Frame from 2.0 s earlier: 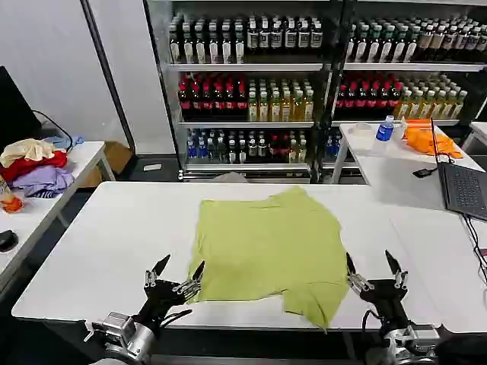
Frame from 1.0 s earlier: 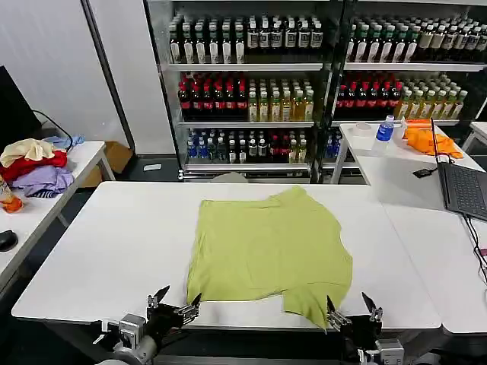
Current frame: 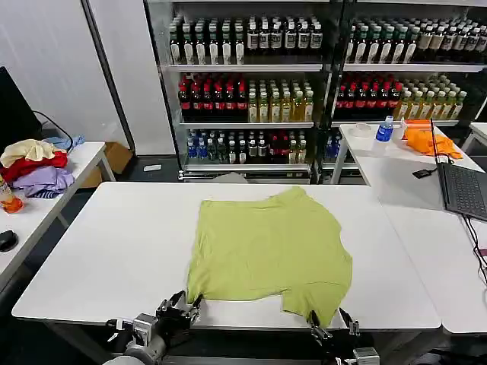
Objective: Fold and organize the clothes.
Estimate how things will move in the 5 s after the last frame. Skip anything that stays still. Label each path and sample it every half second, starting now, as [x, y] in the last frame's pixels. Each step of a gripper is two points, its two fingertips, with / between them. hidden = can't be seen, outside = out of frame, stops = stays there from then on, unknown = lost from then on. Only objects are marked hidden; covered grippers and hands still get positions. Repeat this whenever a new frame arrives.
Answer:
lime green T-shirt: [272, 251] [272, 252] [271, 252] [270, 246] [267, 237] [267, 237] [268, 237] [269, 237] [269, 237] [269, 240] [272, 251]
robot's left gripper: [191, 296]/[194, 297] [193, 299]/[195, 300] [193, 294]/[196, 295] [189, 278]/[191, 279] [190, 263]/[192, 263] [196, 251]/[198, 252] [186, 246]/[210, 253] [185, 253]/[209, 259] [197, 261]/[199, 261] [197, 265]/[200, 266] [197, 276]/[199, 276]
robot's right gripper: [325, 315]/[327, 315] [325, 316]/[325, 316] [332, 299]/[332, 299] [339, 273]/[339, 273] [330, 250]/[330, 250] [322, 239]/[322, 239] [308, 247]/[332, 240] [330, 258]/[356, 253] [343, 267]/[343, 267] [343, 273]/[343, 273] [349, 287]/[349, 287]

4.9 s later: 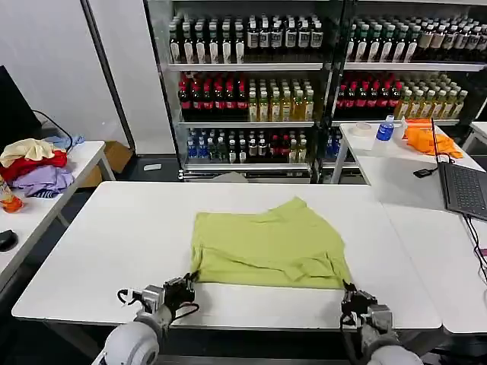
lime green T-shirt: [271, 247] [275, 266] [274, 266] [273, 266] [272, 266] [272, 266] [270, 262] [269, 259] [268, 258] [268, 262] [270, 269]
robot's left gripper: [196, 272]/[198, 272] [183, 286]/[209, 293] [169, 272]/[195, 279] [176, 240]/[199, 244] [187, 225]/[209, 228] [195, 224]/[210, 226] [205, 227]/[205, 227] [203, 223]/[203, 224] [202, 216]/[202, 216] [202, 226]/[203, 226] [206, 247]/[206, 248]
robot's right gripper: [347, 284]/[347, 284] [343, 297]/[373, 293] [346, 269]/[376, 265] [317, 231]/[341, 228] [304, 214]/[326, 212] [296, 214]/[316, 213] [302, 217]/[302, 217] [301, 216]/[301, 216] [308, 207]/[308, 207] [322, 212]/[322, 212] [334, 237]/[334, 237]

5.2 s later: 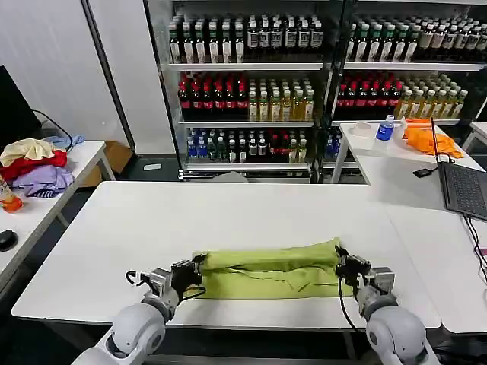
lime green T-shirt: [271, 272] [271, 273] [271, 273] [274, 273] [259, 272] [237, 267] [221, 263] [228, 264] [235, 265] [240, 265] [240, 265]
robot's left gripper: [201, 251]/[210, 254] [189, 253]/[213, 260] [191, 258]/[216, 262] [208, 267]/[209, 267] [191, 261]/[191, 261] [137, 239]/[138, 239] [188, 232]/[188, 232] [231, 240]/[250, 233] [245, 238]/[264, 233] [209, 242]/[230, 237] [192, 259]/[213, 255]
robot's right gripper: [332, 248]/[341, 247] [331, 260]/[358, 257] [341, 269]/[369, 266] [345, 271]/[374, 268] [347, 269]/[376, 266] [346, 267]/[375, 265] [343, 272]/[372, 269] [341, 271]/[369, 268] stops

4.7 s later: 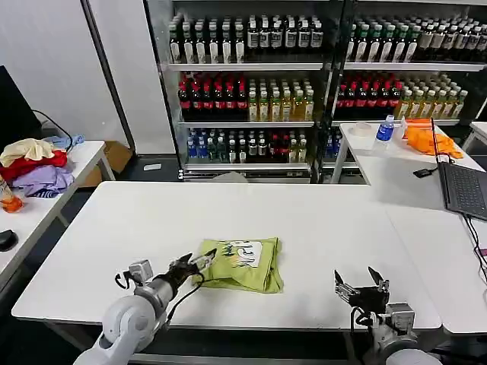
lime green T-shirt: [240, 265] [240, 265] [243, 266] [245, 266] [204, 258] [126, 233] [135, 236] [174, 239] [213, 236] [224, 235] [224, 235]
robot's left gripper: [196, 250]/[217, 245] [197, 259]/[217, 255] [214, 255]/[217, 254] [216, 256]/[216, 255] [194, 244]/[194, 244] [104, 201]/[104, 200] [148, 222]/[148, 223] [203, 226]/[204, 226] [235, 207]/[257, 216] [249, 192]/[273, 195] [174, 196]/[199, 196]
robot's right gripper: [337, 270]/[365, 267] [341, 271]/[370, 268] [344, 273]/[373, 270] [345, 273]/[375, 270] [346, 270]/[376, 267] [342, 261]/[372, 259] [344, 264]/[374, 262] [350, 267]/[380, 266] [351, 266]/[381, 265] [345, 261]/[375, 259] [302, 232]/[326, 233]

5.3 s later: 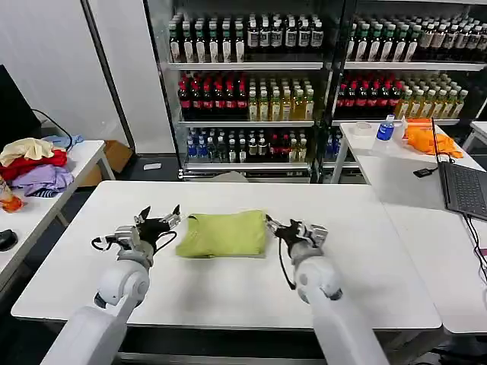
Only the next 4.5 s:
lime green T-shirt: [224, 235] [224, 235] [226, 234] [239, 230] [257, 229] [276, 228] stops
robot's left gripper: [155, 204]/[180, 202] [147, 209]/[172, 206] [146, 209]/[171, 207] [147, 210]/[171, 208] [149, 211]/[174, 208] [153, 212]/[178, 209] [157, 215]/[182, 213] [163, 216]/[189, 216] [164, 216]/[190, 216] unknown
robot's right gripper: [271, 216]/[292, 219] [254, 216]/[254, 216] [256, 216]/[256, 216] [269, 211]/[269, 211] [295, 208]/[315, 211] [309, 202]/[332, 202] [349, 209]/[376, 207] [376, 223]/[407, 222] [382, 230]/[414, 229] unknown

